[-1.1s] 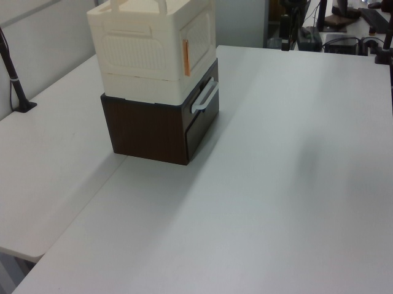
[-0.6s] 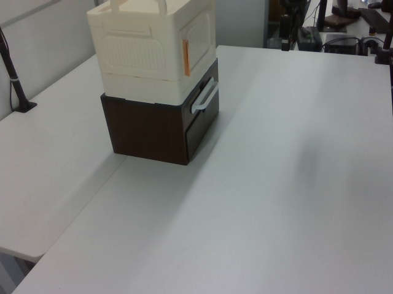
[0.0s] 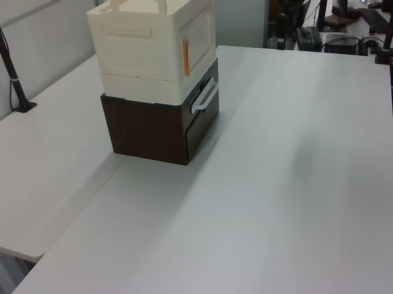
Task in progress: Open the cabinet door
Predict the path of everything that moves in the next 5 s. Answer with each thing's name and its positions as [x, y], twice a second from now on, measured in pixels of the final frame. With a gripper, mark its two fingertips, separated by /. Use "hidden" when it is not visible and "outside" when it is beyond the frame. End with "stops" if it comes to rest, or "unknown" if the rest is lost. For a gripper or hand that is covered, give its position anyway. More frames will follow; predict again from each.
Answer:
cream cabinet door with orange handle: [197, 39] [197, 39] [197, 39] [197, 39] [197, 39] [197, 39] [197, 39] [198, 39] [209, 40] [227, 39] [238, 37]
gripper: [290, 37]/[282, 49] [260, 37]/[252, 49] [225, 41]/[214, 51] [208, 38]/[196, 48] [195, 46]/[187, 57] [191, 48]/[184, 56] [189, 48]/[185, 52] [188, 49]/[186, 51] [208, 47]/[206, 49] [256, 36]/[246, 48] [288, 2]/[279, 17]

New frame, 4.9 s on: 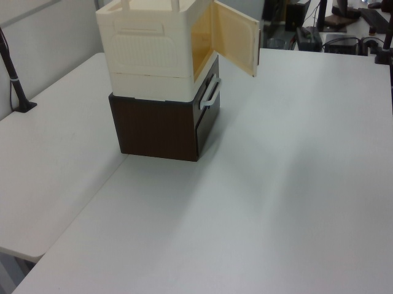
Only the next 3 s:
cream cabinet door with orange handle: [236, 37] [242, 35] [246, 34] [250, 32] [254, 26] [254, 22] [252, 20]
gripper: [277, 16]/[267, 31] outside/[283, 6] [271, 11]/[267, 22] [267, 22]/[263, 33] [275, 32]/[270, 44] [283, 42]/[278, 55] [288, 44]/[283, 57]

